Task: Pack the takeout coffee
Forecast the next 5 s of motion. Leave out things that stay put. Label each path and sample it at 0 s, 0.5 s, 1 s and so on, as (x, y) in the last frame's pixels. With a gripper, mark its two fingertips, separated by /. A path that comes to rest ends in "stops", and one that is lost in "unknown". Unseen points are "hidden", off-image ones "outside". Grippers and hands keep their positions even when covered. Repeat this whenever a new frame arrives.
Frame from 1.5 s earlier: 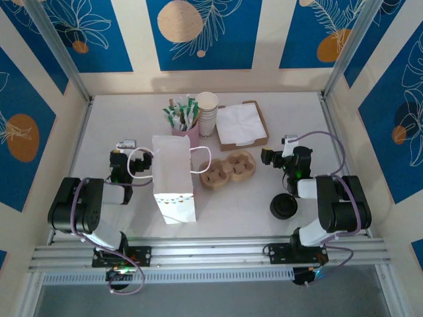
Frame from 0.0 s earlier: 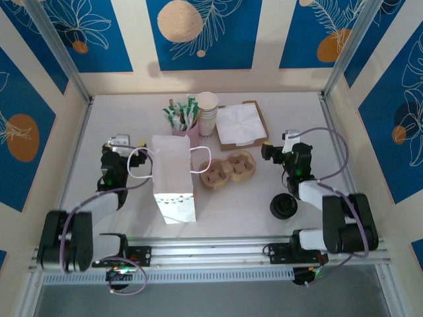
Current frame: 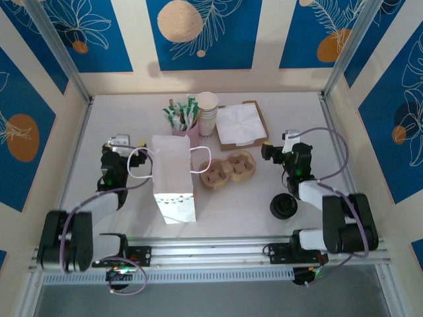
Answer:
robot's left gripper: (116, 143)/(141, 143) (104, 149)/(126, 137) (102, 145)/(126, 134) (110, 152)/(128, 145) (113, 153)/(127, 147) stops
robot's right gripper: (267, 143)/(289, 142) (297, 136)/(314, 150) (295, 139)/(308, 155) (279, 133)/(291, 143) (250, 117)/(260, 122) (229, 110)/(235, 113) (216, 104)/(221, 107) (215, 103)/(220, 106) (213, 101)/(219, 104) (216, 101)/(218, 102) (216, 98)/(217, 98)

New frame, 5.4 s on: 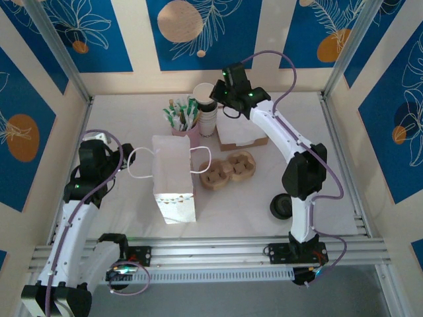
black and white paper cup: (206, 100) (214, 91) (222, 82) (233, 112) (244, 152) (252, 189) (244, 199) stops
robot's right gripper: (217, 92)/(217, 93) (221, 83)/(221, 83) (236, 72)/(236, 72) (266, 114)/(267, 114) (271, 157)/(272, 157) (268, 180)/(268, 180) (256, 191)/(256, 191) (253, 190)/(253, 190) (253, 191)/(253, 191) (252, 189)/(258, 190) (256, 182)/(269, 185)

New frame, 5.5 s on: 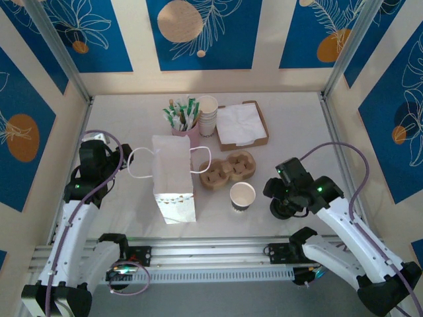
black cup lid: (284, 205) (284, 205) (284, 205) (284, 205) (284, 205) (284, 205) (284, 200) (273, 193) (249, 190) (245, 192) (244, 192)
robot's right gripper: (270, 190)/(289, 199) (276, 194)/(296, 208) (276, 196)/(296, 210) (278, 196)/(296, 211) (278, 196)/(295, 210) (279, 198)/(294, 210) (280, 194)/(295, 207) (269, 180)/(285, 189) (241, 188)/(260, 188) (238, 194)/(256, 190) (235, 194)/(253, 190)

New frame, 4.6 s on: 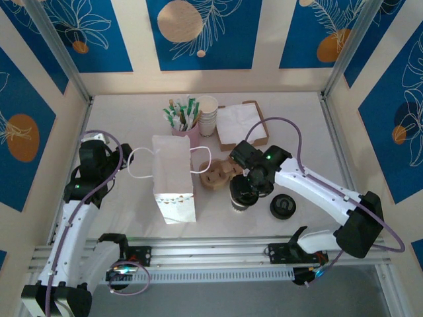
robot's right gripper: (237, 193)/(256, 190) (235, 194)/(253, 190) (235, 195)/(253, 190) (234, 196)/(251, 191) (234, 195)/(251, 192) (244, 190)/(262, 189) (241, 189)/(262, 188) (241, 177)/(264, 170) (243, 202)/(251, 182) (244, 201)/(252, 180) (245, 199)/(253, 180)

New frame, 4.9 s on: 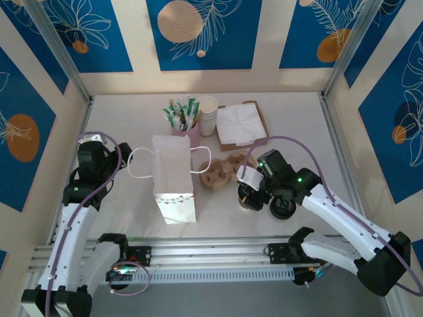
robot's right gripper: (245, 200)/(253, 180) (244, 197)/(251, 180) (244, 198)/(250, 181) (245, 198)/(252, 180) (240, 190)/(251, 166) (240, 140)/(265, 130) (226, 158)/(242, 155) (222, 166)/(236, 163) stops

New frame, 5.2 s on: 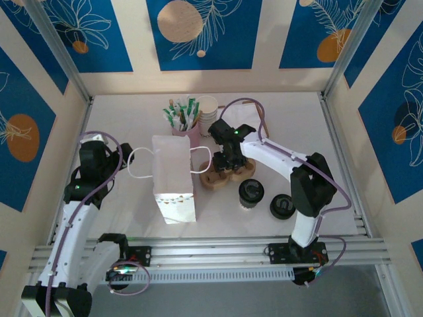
brown pulp cup carrier: (227, 169) (227, 169) (227, 169) (227, 169) (227, 169) (228, 170) (228, 170) (227, 169) (227, 168) (230, 159) (233, 151)
robot's right gripper: (221, 168)/(233, 164) (222, 165)/(235, 164) (225, 161)/(234, 168) (225, 165)/(233, 173) (223, 162)/(230, 171) (225, 164)/(231, 172) (226, 164)/(231, 171) (227, 159)/(232, 167) (223, 163)/(229, 170) (225, 156)/(231, 162) (233, 139)/(240, 143)

